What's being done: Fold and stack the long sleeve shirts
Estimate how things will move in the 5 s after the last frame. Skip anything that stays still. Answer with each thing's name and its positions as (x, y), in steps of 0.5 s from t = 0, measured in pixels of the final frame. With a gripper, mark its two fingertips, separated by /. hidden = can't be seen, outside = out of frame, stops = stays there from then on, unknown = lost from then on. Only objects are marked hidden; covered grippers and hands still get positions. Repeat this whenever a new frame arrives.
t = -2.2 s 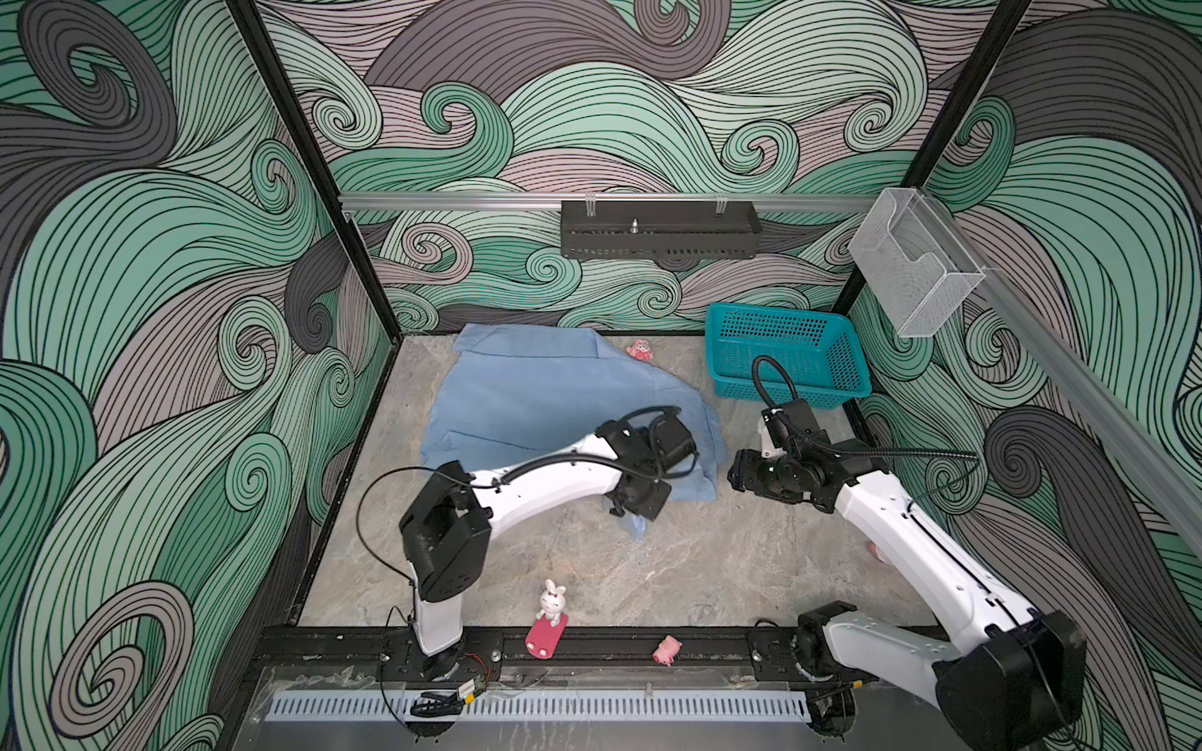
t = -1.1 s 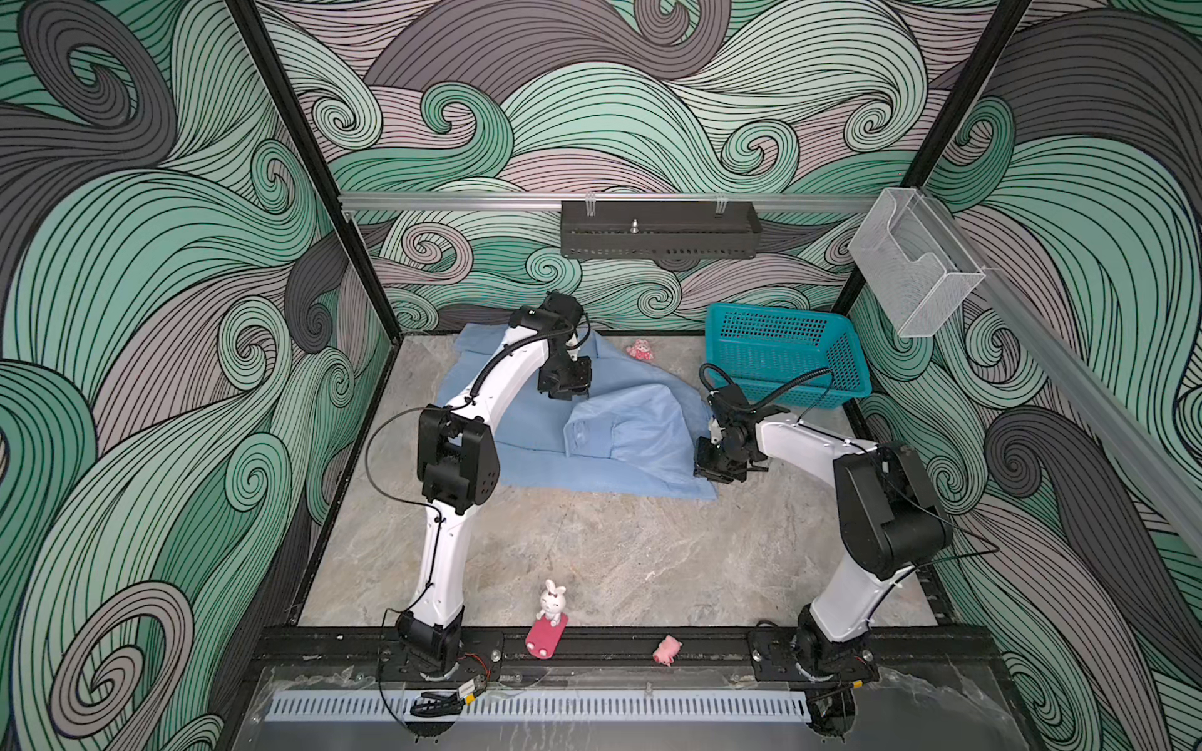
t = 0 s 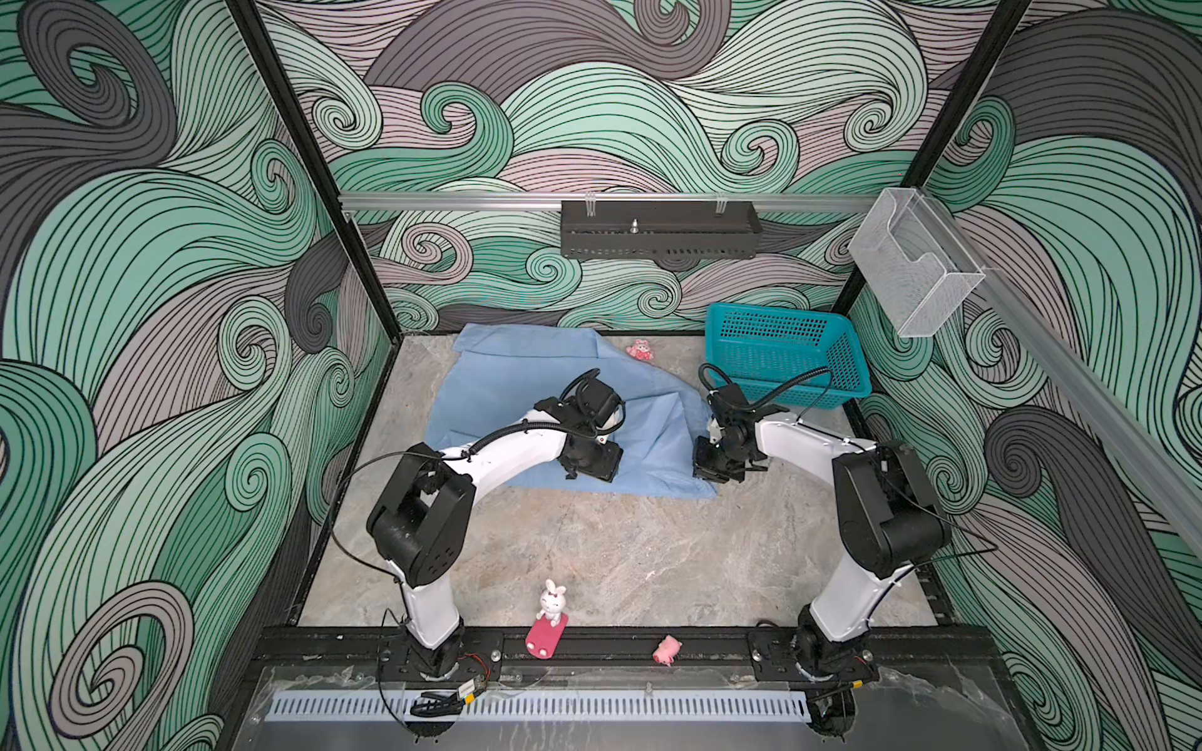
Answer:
robot's left gripper: (590, 463)/(615, 472) (612, 464)/(632, 471) (621, 476)/(621, 476) (601, 400)/(602, 400) (584, 407)/(587, 406) (559, 440)/(577, 428) (577, 441)/(588, 424) (586, 430)/(592, 418) (586, 426)/(593, 414) (589, 421)/(594, 412) (585, 400)/(585, 399)

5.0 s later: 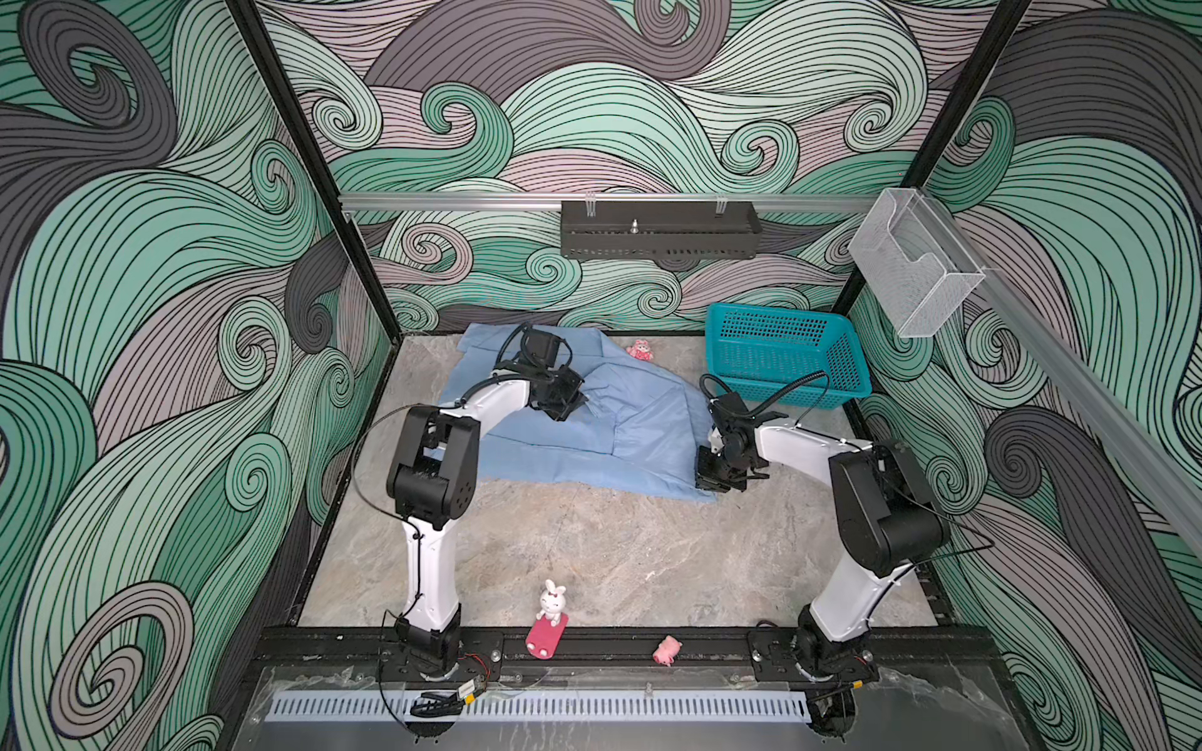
light blue long sleeve shirt: (565, 411) (571, 413) (579, 417) (580, 419) (580, 421) (580, 421) (580, 424) (579, 437) (579, 460) stops
robot's left gripper: (585, 400)/(585, 399) (532, 403)/(533, 403) (508, 424)/(508, 424) (474, 434)/(475, 434) (471, 448)/(471, 448) (455, 455)/(473, 448) (507, 447)/(519, 440) (499, 504)/(512, 493) (477, 469)/(494, 455) (456, 387)/(470, 375) (465, 395)/(474, 388)
robot's right gripper: (697, 486)/(702, 487) (704, 484)/(708, 485) (717, 488)/(721, 489) (724, 489)/(727, 489) (724, 489)/(728, 490) (712, 484)/(739, 489) (674, 458)/(692, 461) (667, 497)/(684, 499) (672, 490)/(696, 492) (680, 432)/(703, 438) (688, 436)/(711, 441)

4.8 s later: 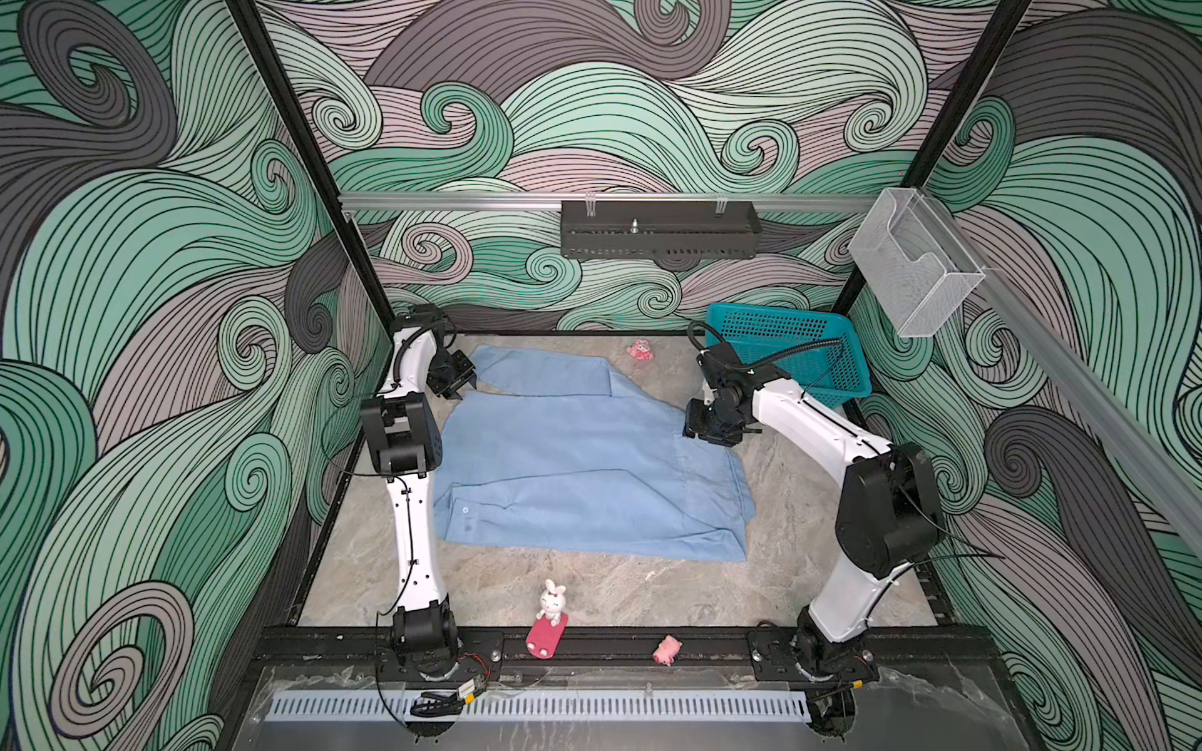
robot's left gripper: (463, 397)/(475, 387) (463, 396)/(473, 388) (469, 395)/(474, 392) (469, 398)/(470, 398) (468, 402)/(468, 401) (470, 401)/(470, 401) (471, 402)/(471, 402) (466, 412)/(466, 412) stops
robot's right gripper: (685, 434)/(708, 440) (685, 423)/(708, 429) (680, 412)/(703, 418) (669, 395)/(692, 401) (648, 387)/(669, 392) (617, 384)/(634, 387) (629, 385)/(631, 385) (616, 442)/(620, 441) (623, 441)/(644, 439) (663, 403)/(685, 406) (631, 442)/(654, 442)

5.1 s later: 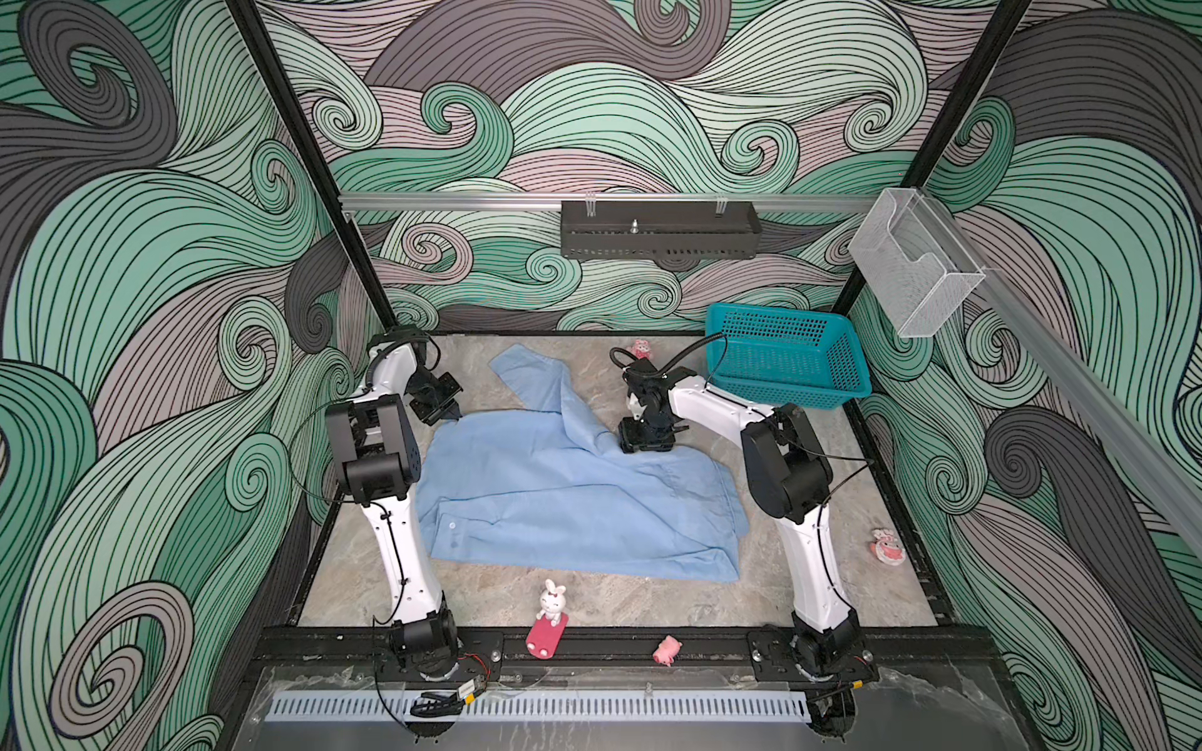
robot's right gripper: (624, 453)/(648, 451) (604, 395)/(628, 396) (564, 396)/(587, 399) (586, 381)/(587, 381) (557, 367)/(581, 371) (562, 377)/(566, 377) (600, 320)/(600, 320) (598, 324)/(598, 324) (590, 421)/(598, 418) (616, 407)/(647, 404) (641, 425)/(667, 435)

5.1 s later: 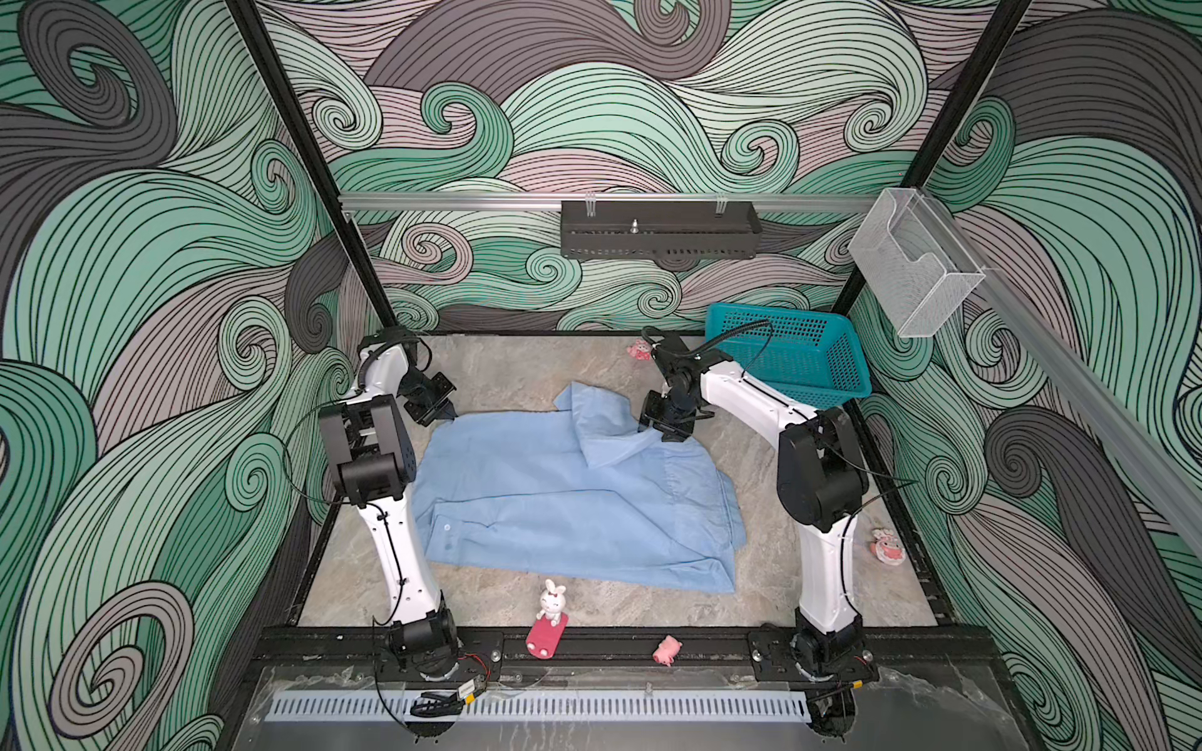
light blue long sleeve shirt: (575, 494) (577, 490) (580, 490) (581, 494) (582, 503) (584, 510) (584, 511) (584, 496) (581, 470) (579, 460) (578, 461)
robot's left gripper: (458, 418)/(458, 417) (456, 401)/(456, 401) (458, 401)/(459, 401) (462, 414)/(462, 414) (447, 425)/(447, 424) (445, 466)/(446, 466) (439, 449)/(448, 442) (471, 474)/(479, 466) (472, 429)/(479, 420) (460, 405)/(473, 390) (461, 417)/(475, 402)
robot's right gripper: (640, 429)/(662, 439) (659, 399)/(660, 399) (682, 352)/(682, 352) (693, 400)/(694, 400) (704, 451)/(704, 451) (707, 514)/(707, 515) (688, 482)/(712, 490) (674, 490)/(691, 494) (669, 428)/(689, 433) (673, 389)/(701, 396) (668, 388)/(681, 390)

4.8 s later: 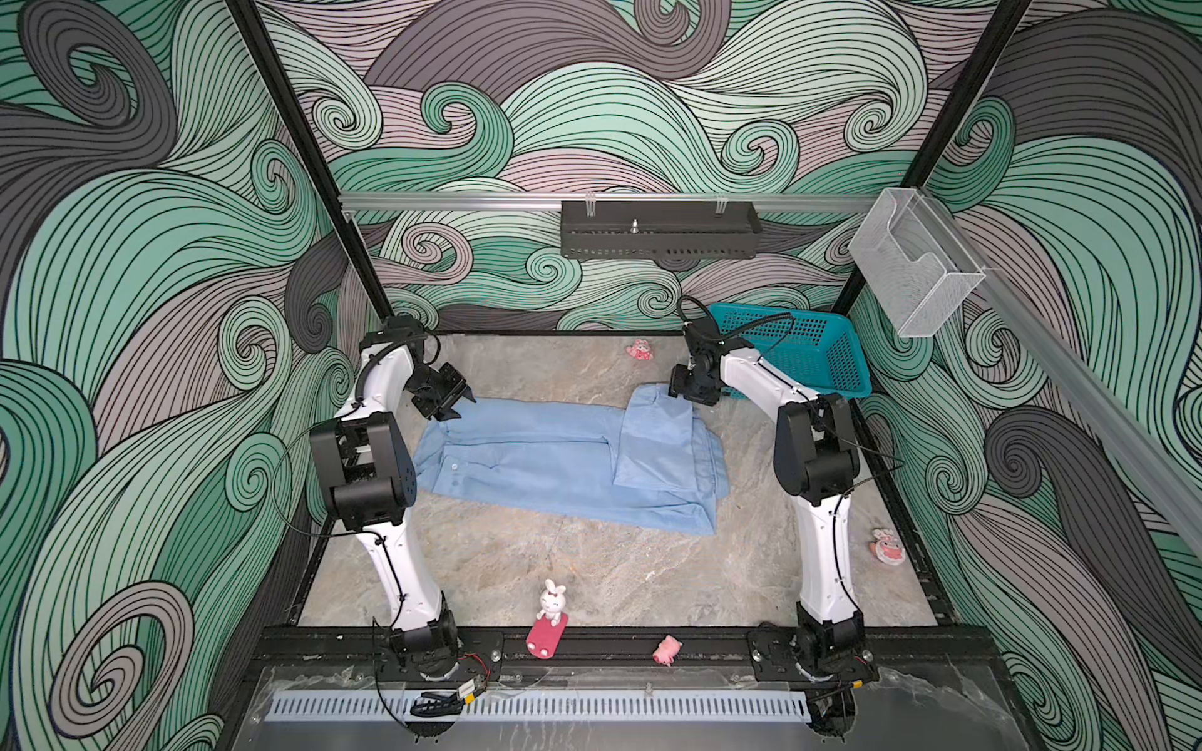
robot's left gripper: (462, 415)/(475, 401) (460, 415)/(474, 401) (460, 428)/(475, 414) (513, 460)/(530, 446) (545, 480)/(562, 468) (558, 481)/(560, 480) (543, 448)/(543, 447) (509, 448)/(510, 448) (482, 436)/(483, 436) (473, 428)/(473, 428) (489, 425)/(489, 425)
robot's right gripper: (671, 393)/(694, 398) (659, 390)/(660, 390) (593, 465)/(598, 462) (613, 464)/(639, 452) (640, 463)/(666, 456) (643, 458)/(669, 452) (649, 450)/(674, 445) (656, 419)/(657, 419) (665, 410)/(666, 411) (674, 428)/(674, 428) (682, 417)/(682, 418)

